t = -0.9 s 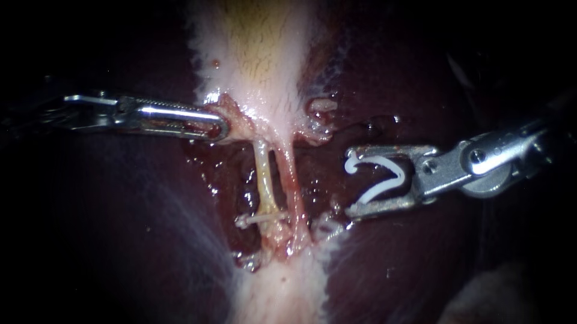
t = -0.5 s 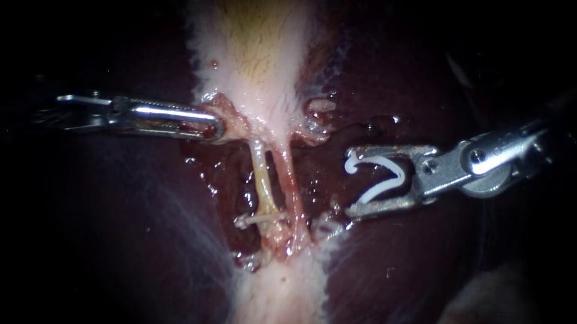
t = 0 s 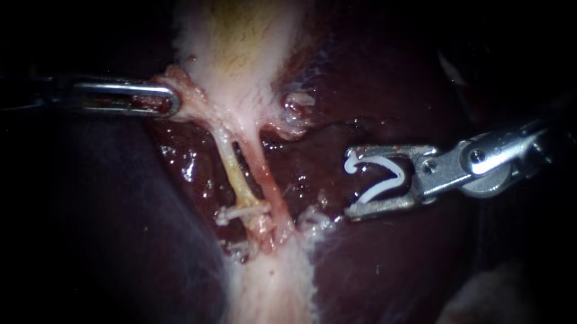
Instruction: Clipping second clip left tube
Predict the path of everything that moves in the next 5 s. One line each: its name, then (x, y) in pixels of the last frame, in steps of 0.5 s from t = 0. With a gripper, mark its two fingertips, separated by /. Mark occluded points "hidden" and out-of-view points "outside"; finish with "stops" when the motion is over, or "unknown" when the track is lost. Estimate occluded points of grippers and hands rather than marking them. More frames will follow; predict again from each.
white surgical clip: (376, 177) (352, 187) (328, 196) (292, 206) (274, 200) (269, 189) (255, 184) (239, 201) (234, 216) (226, 230) (224, 235)
translucent surgical clip: (243, 212) (243, 211) (244, 210) (244, 209) (243, 208) (240, 208) (240, 209) (239, 212) (235, 220) (229, 231) (227, 235)
yellowish duct: (235, 176) (237, 174) (239, 172) (239, 172) (236, 171) (232, 171) (233, 171) (232, 173) (227, 178) (221, 185) (220, 188)
left gripper: (179, 103)/(175, 95) (184, 99)/(180, 90) (189, 94)/(185, 86) (190, 94)/(186, 86) (187, 96)/(182, 88) (182, 99)/(178, 91) stops
right gripper: (348, 152)/(346, 214) (324, 161)/(321, 222) (300, 171)/(295, 231) (266, 182)/(258, 240) (249, 179)/(241, 234) (244, 170)/(237, 221) (232, 167)/(223, 214) (216, 184)/(208, 235) (208, 196)/(200, 250) (199, 211)/(193, 266) (197, 216)/(192, 270)

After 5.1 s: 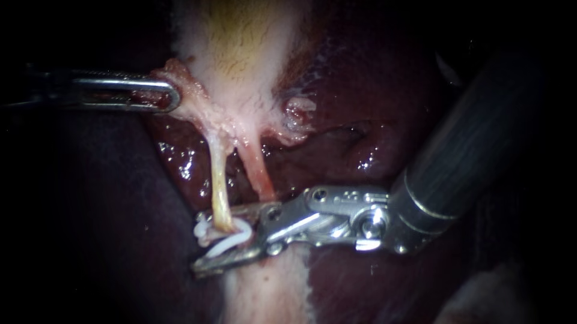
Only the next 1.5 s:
right gripper: (197, 216)/(192, 270) (198, 222)/(194, 262) (199, 227)/(196, 254) (200, 233)/(197, 246)

